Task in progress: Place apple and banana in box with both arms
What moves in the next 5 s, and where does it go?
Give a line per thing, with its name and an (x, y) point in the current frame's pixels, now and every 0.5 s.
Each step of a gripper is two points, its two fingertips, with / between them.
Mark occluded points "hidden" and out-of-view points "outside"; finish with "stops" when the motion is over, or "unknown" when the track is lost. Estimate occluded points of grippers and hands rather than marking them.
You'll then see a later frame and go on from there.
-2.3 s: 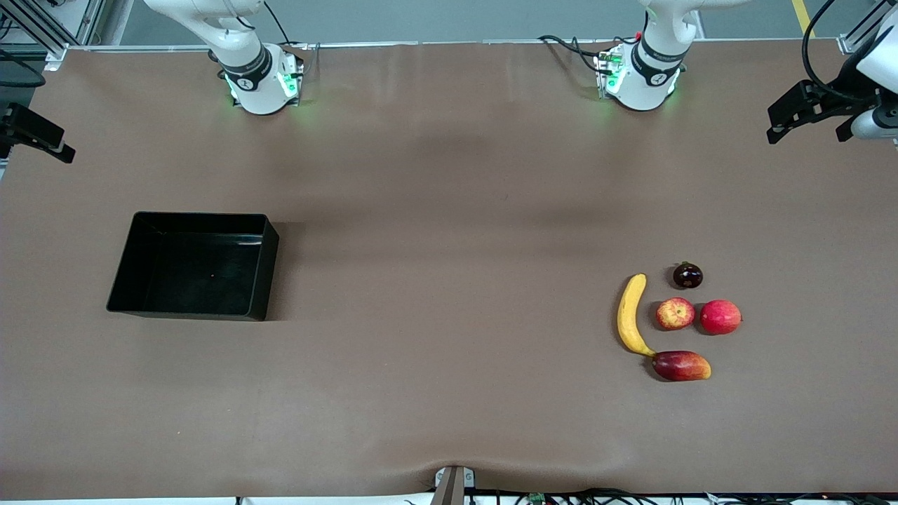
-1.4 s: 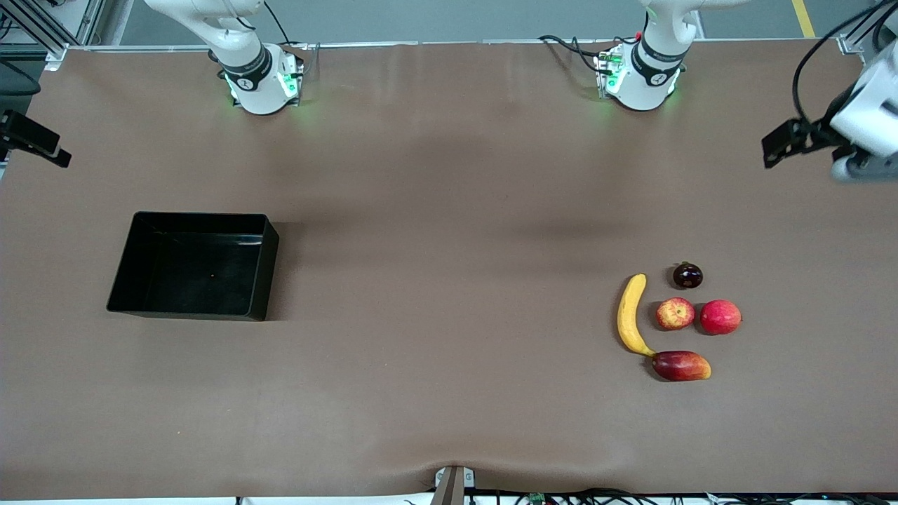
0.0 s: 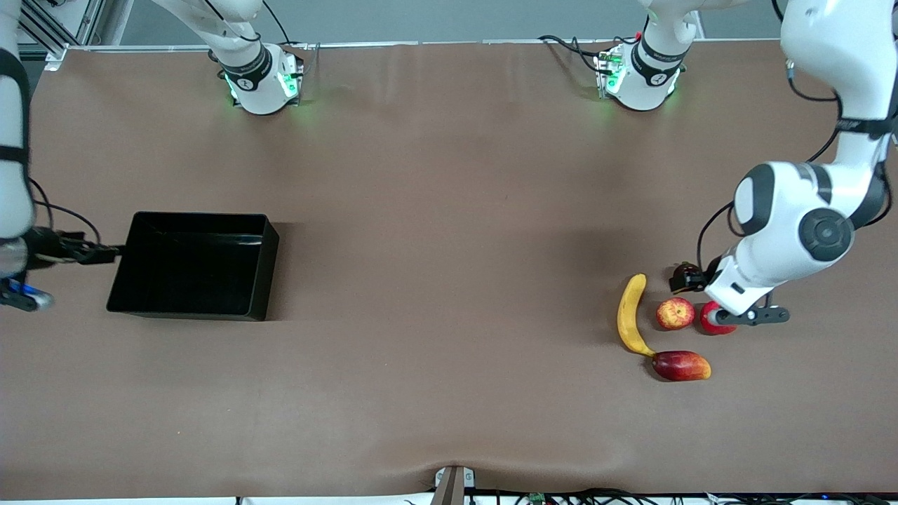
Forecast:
black box: (194, 265) (194, 265) (201, 268) (208, 270) (230, 269) (313, 256) (390, 259) (451, 257) (491, 255) stops
red-yellow apple: (675, 313) (675, 313) (675, 315) (676, 317) (678, 317) (672, 300) (624, 275) (584, 258) (557, 248) hidden hidden
robot's left gripper: (677, 291)/(719, 288) (658, 303)/(697, 301) (655, 310)/(692, 308) (659, 316)/(689, 314) (663, 320)/(692, 318) (661, 299)/(693, 297) (611, 273)/(644, 268) (562, 254)/(595, 249) (534, 249)/(565, 242) (511, 252)/(539, 242) (509, 252)/(535, 242)
robot's right gripper: (80, 235)/(118, 248) (101, 257)/(136, 262) (120, 251)/(138, 251) (132, 254)/(134, 254) (158, 261)/(160, 261) (238, 259)/(239, 259) (316, 256)/(319, 256) (395, 242)/(398, 242) (421, 243)/(431, 243) (371, 239)/(410, 240) (261, 250)/(309, 255)

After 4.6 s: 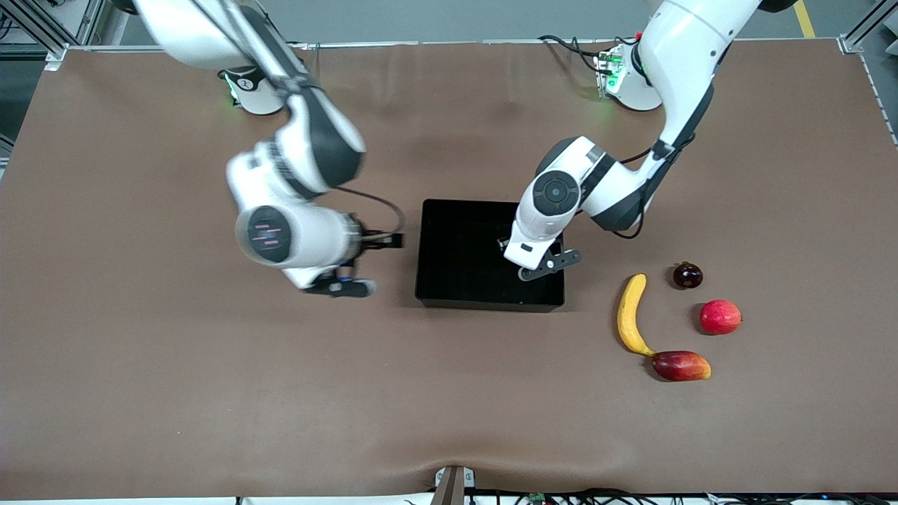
yellow banana: (630, 316) (630, 316) (630, 316) (630, 316) (630, 316) (630, 316) (624, 309) (591, 291) (530, 270) (477, 257) (467, 258)
robot's left gripper: (509, 251)/(536, 241) (510, 252)/(536, 242) (514, 259)/(549, 244) (588, 271)/(630, 255) (620, 296)/(659, 284) (608, 308)/(645, 305) (617, 309)/(633, 308) (591, 279)/(607, 280) (525, 239)/(542, 243) (467, 238)/(482, 243) (456, 245)/(470, 249)
robot's right gripper: (352, 239)/(393, 241) (245, 246)/(295, 251) (132, 209)/(187, 216) (37, 173)/(94, 179) (34, 170)/(90, 170) (41, 153)/(101, 152) (36, 154)/(97, 154) stops

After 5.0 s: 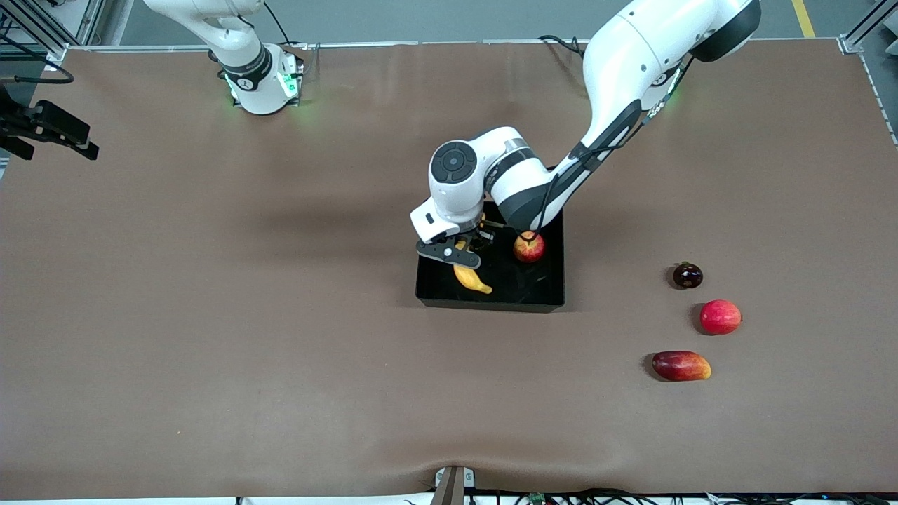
robot's left gripper: (456, 245)/(471, 249) (457, 247)/(470, 250) (456, 252)/(469, 256) (451, 252)/(474, 259) (470, 259)/(512, 265) (571, 239)/(624, 234) (630, 228)/(688, 216) (684, 197)/(745, 186) (731, 171)/(796, 164) (751, 140)/(813, 136) (751, 134)/(814, 131)

